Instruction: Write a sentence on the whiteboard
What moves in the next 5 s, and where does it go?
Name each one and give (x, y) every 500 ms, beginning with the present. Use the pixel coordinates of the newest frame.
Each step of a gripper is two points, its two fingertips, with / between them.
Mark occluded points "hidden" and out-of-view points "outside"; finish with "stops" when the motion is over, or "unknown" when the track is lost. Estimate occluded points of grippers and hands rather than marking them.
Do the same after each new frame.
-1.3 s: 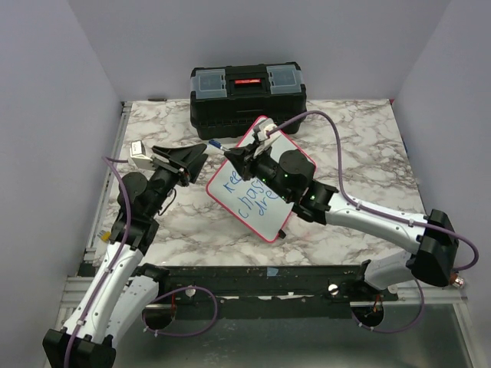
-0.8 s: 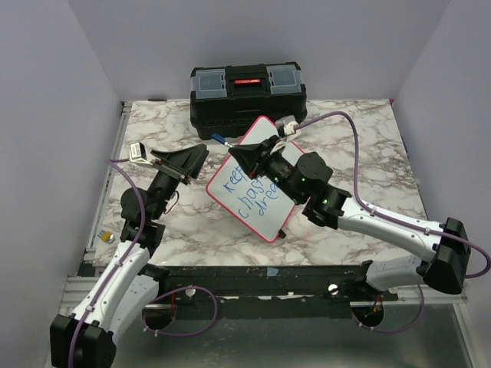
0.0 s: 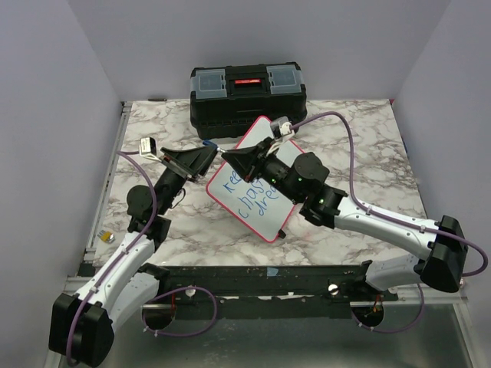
marker with blue cap: (222, 151) (219, 150) (212, 152) (198, 169) (182, 190) (185, 208) (193, 213) (195, 216) (189, 219) stops
robot's left gripper: (216, 147)/(214, 144) (218, 144)/(218, 143) (212, 145)/(212, 144) (175, 142)/(176, 141) (172, 176)/(173, 175) (177, 199)/(179, 197) (188, 203)/(190, 202) (182, 209)/(198, 202) (176, 199)/(195, 190) (153, 181)/(176, 169) (143, 173)/(169, 164)
robot's right gripper: (223, 153)/(225, 153) (221, 154)/(222, 153) (214, 166)/(235, 153) (242, 164)/(266, 150) (251, 175)/(276, 162) (254, 179)/(280, 167) (258, 183)/(284, 171) (259, 183)/(285, 171) (264, 184)/(289, 172) (274, 186)/(300, 177) (278, 183)/(304, 177)

